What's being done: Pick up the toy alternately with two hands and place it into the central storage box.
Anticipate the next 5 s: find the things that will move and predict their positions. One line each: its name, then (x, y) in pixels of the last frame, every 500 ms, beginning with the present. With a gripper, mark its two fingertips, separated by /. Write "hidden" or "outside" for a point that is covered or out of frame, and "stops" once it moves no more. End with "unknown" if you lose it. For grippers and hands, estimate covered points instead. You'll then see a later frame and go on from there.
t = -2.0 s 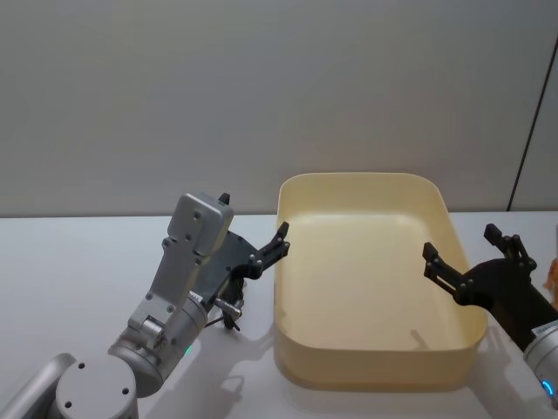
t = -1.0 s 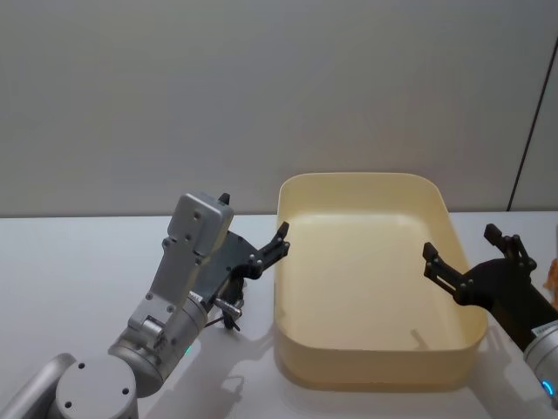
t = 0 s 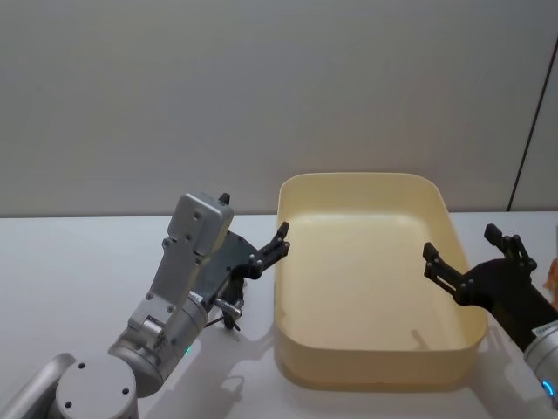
yellow toy cow: hidden (516, 301) (516, 301) (516, 301) (516, 301) (514, 301) (500, 297) (491, 296) (479, 276) (466, 252) (453, 227)
robot's right gripper: (428, 245)/(486, 226) (456, 249)/(518, 230) (511, 266)/outside (522, 302)/outside (515, 300)/outside (480, 303)/(534, 289) (463, 302)/(508, 289) (469, 299)/(491, 292) (478, 287)/(496, 281) (469, 239)/(488, 231) (427, 212)/(451, 201)

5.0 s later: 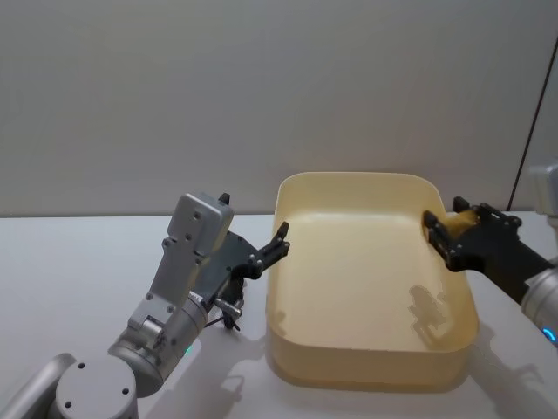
yellow toy cow: (453, 227) (403, 289) (393, 301) stops
orange toy tiger: (555, 283) hidden (555, 283) (555, 283) (555, 283) (555, 283) (555, 283) (555, 283) (548, 273) (531, 255) (481, 212)
robot's right gripper: (427, 212)/(451, 201) (398, 217)/(444, 193) (449, 217)/(506, 194) (538, 236)/outside outside (556, 276)/outside (545, 285)/outside (531, 283)/outside (538, 281)/(556, 278) (522, 262)/(539, 258) (472, 218)/(488, 212)

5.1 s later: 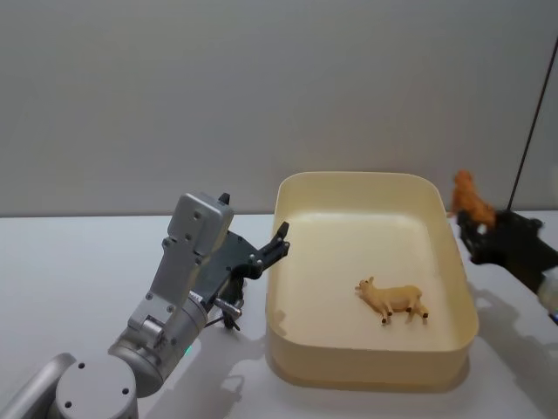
orange toy tiger: (471, 203) (378, 264) (352, 260) stops
robot's left gripper: (224, 199)/(280, 226) (224, 199)/(280, 226) (224, 199)/(280, 226) (224, 199)/(280, 226) (224, 199)/(280, 226) (204, 221)/(260, 245) (193, 255)/(246, 278) (199, 271)/(249, 292) (203, 275)/(251, 296) (213, 277)/(249, 292) (223, 281)/(239, 288)
robot's right gripper: (460, 211)/(476, 205) (377, 185)/(399, 175) (338, 181)/(380, 161) (367, 188)/(414, 167) (400, 195)/(449, 173) (410, 198)/(460, 175) stops

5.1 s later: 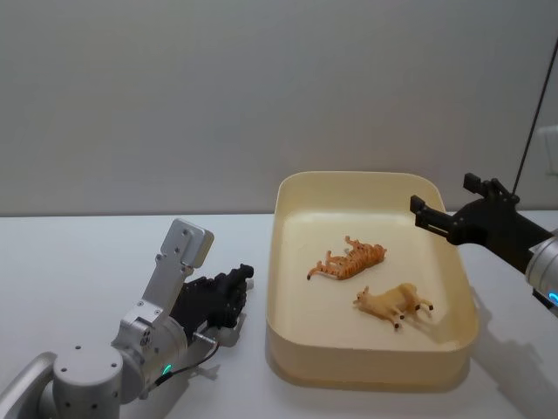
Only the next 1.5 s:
black toy animal: (234, 292) (222, 271) (225, 233) (250, 209)
robot's left gripper: (222, 280)/(238, 287) (206, 259)/(223, 264) (212, 219)/(229, 226) (253, 188)/(269, 197)

